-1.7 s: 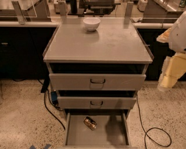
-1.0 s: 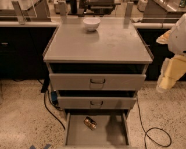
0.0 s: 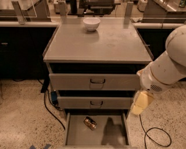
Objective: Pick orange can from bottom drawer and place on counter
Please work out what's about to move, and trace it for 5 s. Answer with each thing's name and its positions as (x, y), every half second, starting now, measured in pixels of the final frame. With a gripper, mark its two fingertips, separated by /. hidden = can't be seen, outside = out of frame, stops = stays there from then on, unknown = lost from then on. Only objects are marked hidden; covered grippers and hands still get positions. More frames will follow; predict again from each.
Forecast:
robot gripper with yellow fingers: (134, 114)/(137, 73) (129, 116)/(135, 75) (123, 118)/(132, 80) (116, 120)/(129, 88) (109, 122)/(125, 95) (108, 124)/(126, 95) (102, 128)/(122, 98) (98, 130)/(117, 101) (97, 130)/(116, 102) (91, 120)/(110, 95) (91, 117)/(108, 93)

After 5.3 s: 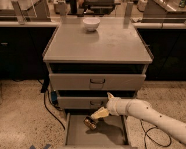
robot gripper with yellow fingers: (92, 117)/(108, 93) (91, 118)/(108, 94) (88, 125)/(105, 102) (85, 131)/(104, 110) (86, 129)/(105, 109) (86, 133)/(104, 114) (84, 136)/(102, 118) (81, 136)/(99, 120) (77, 135)/(96, 121) (75, 134)/(94, 122) (76, 133)/(94, 121)

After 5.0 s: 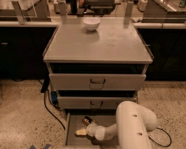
orange can: (89, 123) (89, 122) (83, 121) (77, 119) stops
robot gripper with yellow fingers: (76, 133)/(94, 121) (75, 132)/(93, 120) (75, 132)/(92, 120) (74, 132)/(92, 120) (73, 130)/(90, 118) (69, 130)/(85, 116) (67, 130)/(83, 116) (66, 130)/(82, 116) (65, 131)/(80, 116) (65, 128)/(79, 115) (64, 126)/(79, 113)

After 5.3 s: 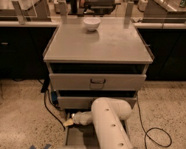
robot gripper with yellow fingers: (64, 125)/(79, 112) (65, 124)/(80, 112) (66, 123)/(81, 113) (67, 122)/(82, 112) (67, 122)/(82, 112) (67, 121)/(82, 113) (69, 121)/(81, 114) (70, 122)/(81, 116) (71, 123)/(81, 118) stops

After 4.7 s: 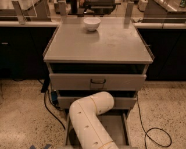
orange can: hidden hidden hidden (79, 119) (81, 123) (82, 122) (84, 121) (85, 127) (81, 123) (78, 120) (78, 119)
robot gripper with yellow fingers: (72, 123)/(81, 118) (72, 123)/(81, 118) (73, 123)/(82, 118) (78, 124)/(85, 119) (80, 128)/(87, 123) (80, 128)/(87, 123) (81, 127)/(90, 123) (82, 134)/(92, 129) (78, 130)/(89, 125) (76, 127)/(87, 122) (77, 126)/(87, 120)

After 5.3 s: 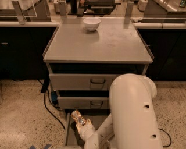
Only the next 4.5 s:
orange can: (79, 118) (85, 114) (92, 110) (89, 106) (88, 101) (88, 95) (88, 86) (91, 73) (93, 68) (94, 55)
robot gripper with yellow fingers: (77, 125)/(88, 119) (83, 120)/(94, 116) (90, 116)/(99, 113) (87, 113)/(97, 109) (86, 107)/(97, 103) (85, 102)/(97, 98) (86, 94)/(98, 90) (88, 82)/(101, 78) (90, 77)/(103, 72) (90, 64)/(104, 60)

